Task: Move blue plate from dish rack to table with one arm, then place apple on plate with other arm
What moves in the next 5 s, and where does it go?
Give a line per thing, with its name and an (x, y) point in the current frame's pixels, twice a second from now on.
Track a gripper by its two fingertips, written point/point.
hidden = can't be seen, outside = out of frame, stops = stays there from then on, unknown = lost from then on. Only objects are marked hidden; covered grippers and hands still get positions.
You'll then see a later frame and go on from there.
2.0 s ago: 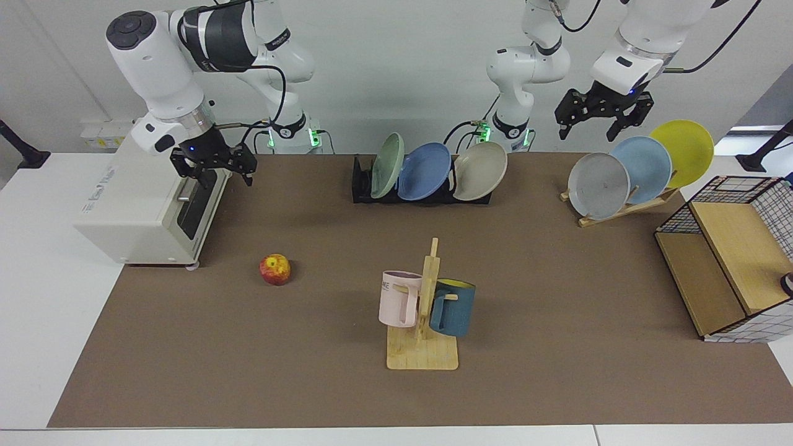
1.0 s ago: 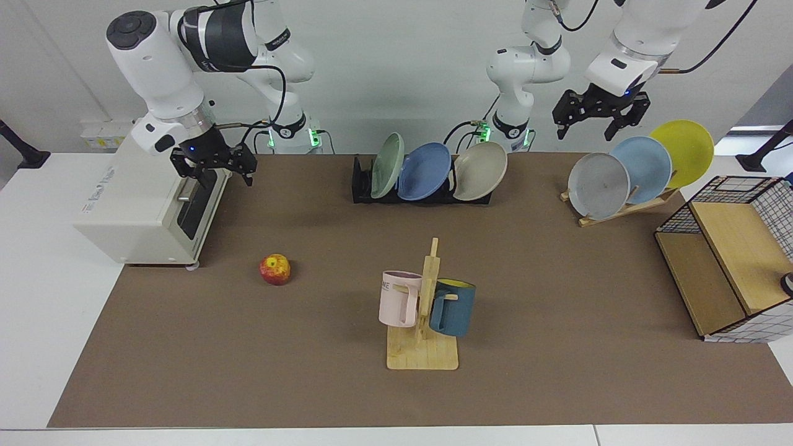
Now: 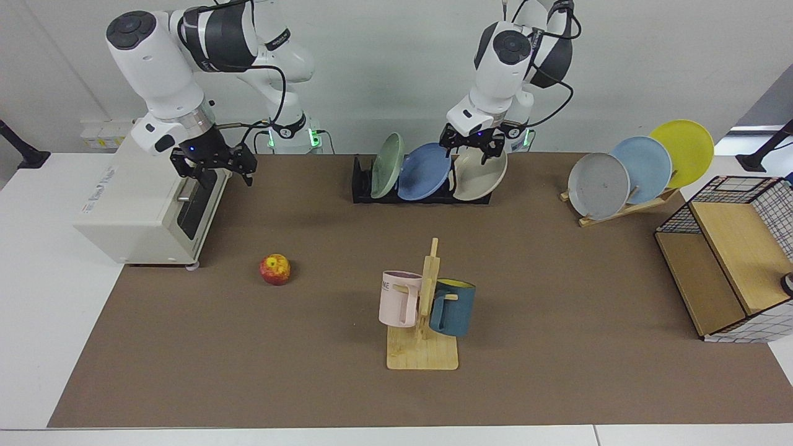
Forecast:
blue plate: (424, 171) (424, 171) (424, 171) (424, 171) (443, 175) (467, 223) (451, 238) (434, 246) (424, 249) stops
robot's left gripper: (450, 156)/(482, 162) (435, 167)/(466, 172) (433, 170)/(452, 174) (441, 170)/(445, 171) (467, 170)/(471, 170) (497, 221)/(501, 222) (479, 244)/(482, 245) (460, 254)/(463, 256) (448, 248)/(467, 258) (472, 233)/(506, 244) (514, 182)/(555, 188)
robot's right gripper: (209, 186)/(249, 183) (209, 186)/(249, 183) (209, 186)/(249, 183) (208, 186)/(248, 183) (209, 183)/(249, 179) (218, 208)/(257, 203) (241, 247)/(277, 240) (254, 266)/(289, 257) (259, 279)/(293, 270) (264, 283)/(290, 276) (264, 283)/(290, 276)

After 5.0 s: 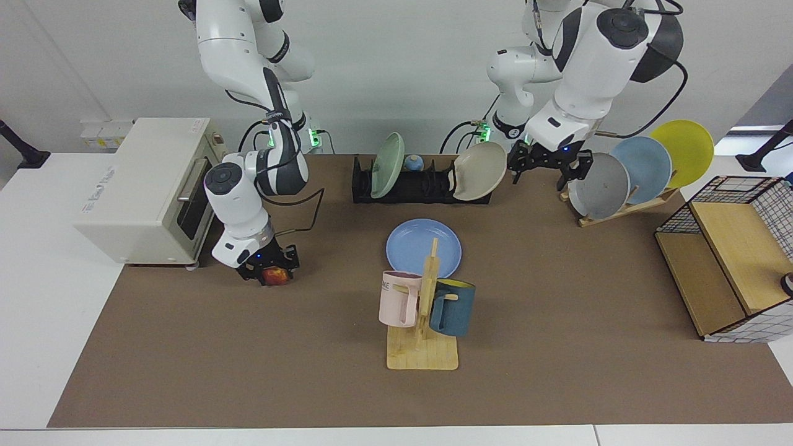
red apple: (275, 270) (288, 265) (359, 236) (420, 219) (423, 231) (421, 236) stops
robot's left gripper: (516, 181)/(556, 187) (539, 152)/(582, 155) (545, 148)/(589, 151) stops
robot's right gripper: (264, 283)/(290, 276) (269, 282)/(295, 275) (354, 244)/(380, 240) (409, 227)/(434, 227) (412, 242)/(436, 241) (408, 246)/(432, 246) (402, 246)/(434, 247) (328, 242)/(366, 242) (218, 195)/(261, 191) (190, 178)/(233, 176) (184, 172)/(227, 171)

